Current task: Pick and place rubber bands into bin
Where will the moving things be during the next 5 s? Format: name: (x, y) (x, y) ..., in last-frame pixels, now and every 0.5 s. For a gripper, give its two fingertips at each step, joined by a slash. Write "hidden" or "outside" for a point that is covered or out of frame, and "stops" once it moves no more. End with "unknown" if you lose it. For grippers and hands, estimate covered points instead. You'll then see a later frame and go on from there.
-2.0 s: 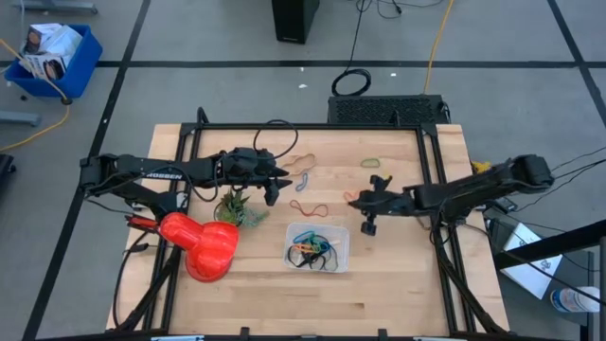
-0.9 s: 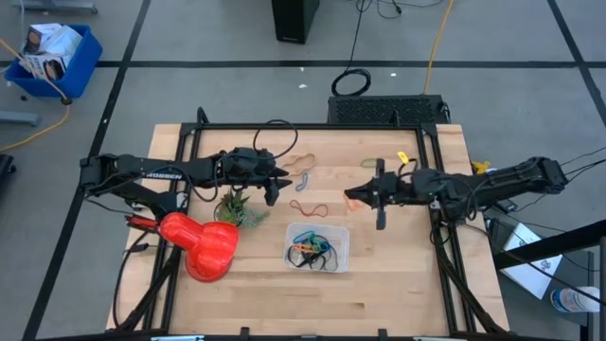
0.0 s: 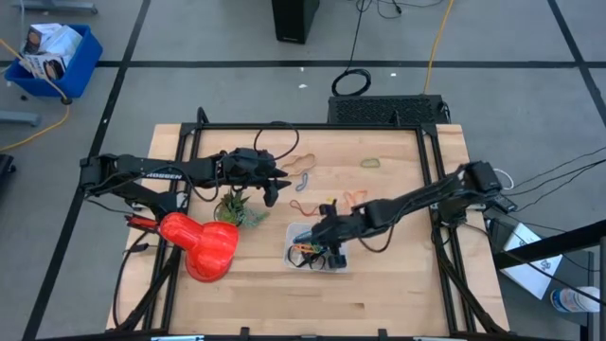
small dark rubber band: (296, 242) hidden hidden hidden (321, 247) stops
robot's right gripper: (314, 242)/(314, 242) (316, 247)/(316, 247) (315, 250)/(315, 246) (315, 251)/(314, 242) (326, 232)/(324, 221) (333, 204)/(334, 193) (320, 202)/(320, 193) (322, 204)/(321, 196) (324, 209)/(323, 201) (324, 212)/(324, 204) (327, 208)/(327, 207)

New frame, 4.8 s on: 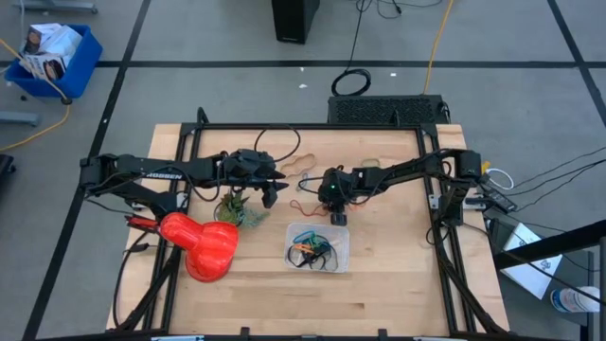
long red rubber band: (309, 208) (309, 208) (321, 191) (335, 187) (336, 195) (325, 224) (307, 254) (309, 258) stops
robot's right gripper: (327, 211)/(327, 207) (328, 205)/(328, 205) (325, 181)/(325, 181) (340, 158)/(340, 158) (331, 182)/(331, 182) (323, 213)/(323, 213) (319, 239)/(319, 239) (321, 246)/(321, 246) (321, 246)/(321, 246) (321, 250)/(320, 242) (326, 233)/(325, 223)

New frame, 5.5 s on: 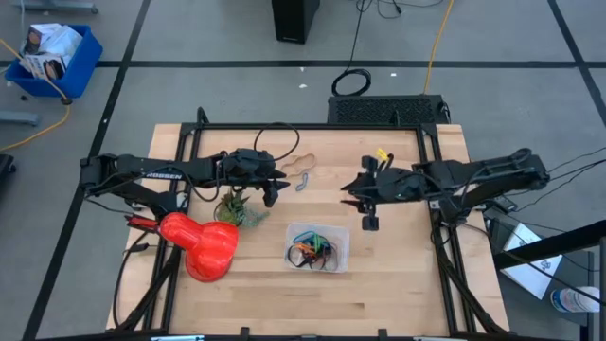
salmon rubber band: (350, 201) (350, 201) (350, 201) (350, 201) (350, 201) (351, 201) (350, 195) (348, 181) (356, 164) (336, 204) (322, 239)
robot's right gripper: (341, 201)/(342, 191) (345, 201)/(346, 193) (353, 207)/(354, 201) (352, 207)/(352, 201) (352, 211)/(353, 205) (355, 212)/(355, 210) (354, 208)/(354, 208) (348, 184)/(348, 184) (356, 170)/(356, 170) (339, 205)/(339, 205) (325, 240)/(325, 240)

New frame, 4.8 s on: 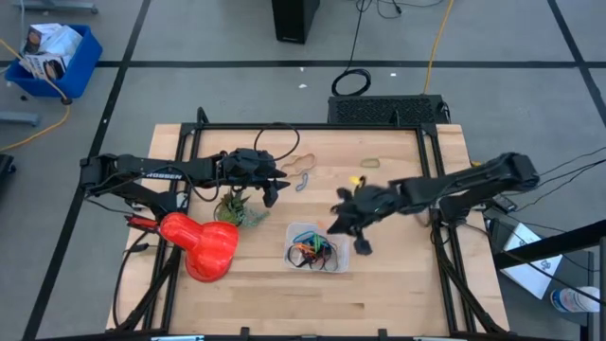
salmon rubber band: (324, 228) (324, 243) stops
robot's right gripper: (328, 232)/(328, 232) (324, 245)/(324, 245) (324, 247)/(324, 247) (324, 249)/(323, 243) (325, 234)/(323, 223) (340, 205)/(340, 195) (353, 178)/(356, 170) (361, 188)/(362, 180) (360, 195)/(362, 189) (359, 195)/(360, 190) (358, 194)/(358, 193)

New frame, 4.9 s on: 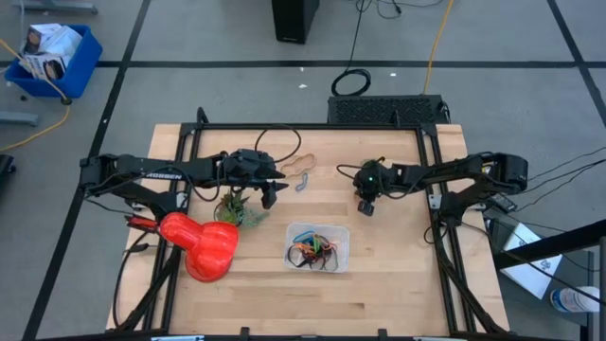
orange rubber band: (360, 199) (350, 188) (345, 186) (341, 186) (335, 199) (325, 229) (320, 249) (323, 252) stops
robot's right gripper: (357, 195)/(358, 193) (351, 187)/(351, 187) (343, 155)/(343, 155) (351, 158)/(351, 158) (326, 197)/(326, 197) (321, 236)/(321, 236) (321, 245)/(321, 245) (321, 246)/(321, 244) (321, 245)/(319, 235) (333, 217)/(331, 206) (359, 152)/(366, 146)

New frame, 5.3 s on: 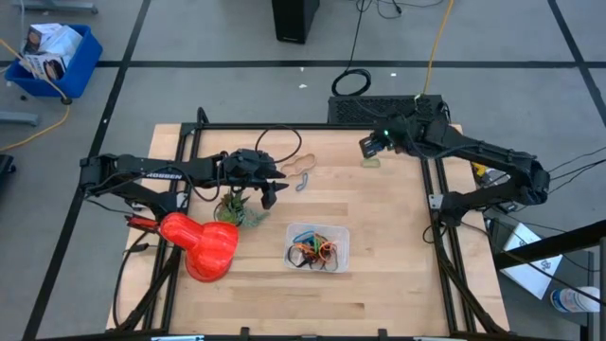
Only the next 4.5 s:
light green rubber band: (370, 163) (370, 163) hidden (370, 163) hidden (363, 139) (362, 145) (344, 180) (321, 231) (314, 249)
robot's right gripper: (372, 135)/(380, 132) (373, 153)/(380, 151) (372, 165)/(379, 162) (375, 165)/(379, 163) (378, 164)/(378, 164) (374, 147)/(374, 147) (370, 133)/(370, 133) (354, 168)/(354, 168) (325, 222)/(325, 222) (319, 236)/(319, 236)

